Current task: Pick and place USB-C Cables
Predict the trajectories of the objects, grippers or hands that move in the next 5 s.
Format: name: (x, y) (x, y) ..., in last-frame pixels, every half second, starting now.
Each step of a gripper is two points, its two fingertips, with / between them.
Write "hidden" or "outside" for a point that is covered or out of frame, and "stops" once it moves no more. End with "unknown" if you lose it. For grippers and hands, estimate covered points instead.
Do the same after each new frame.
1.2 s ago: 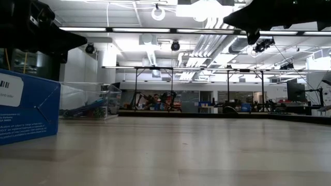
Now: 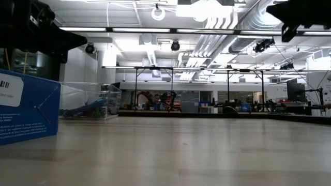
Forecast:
robot's left gripper: (86, 41)/(86, 41) (86, 41)/(86, 41) (86, 41)/(86, 41) (86, 41)/(86, 41) (86, 41)/(86, 41) (86, 41)/(86, 41) (86, 40)/(86, 40) (80, 34)/(80, 34) stops
robot's right gripper: (267, 9)/(267, 9) (264, 22)/(264, 22) (267, 36)/(267, 36) (270, 41)/(270, 41) stops

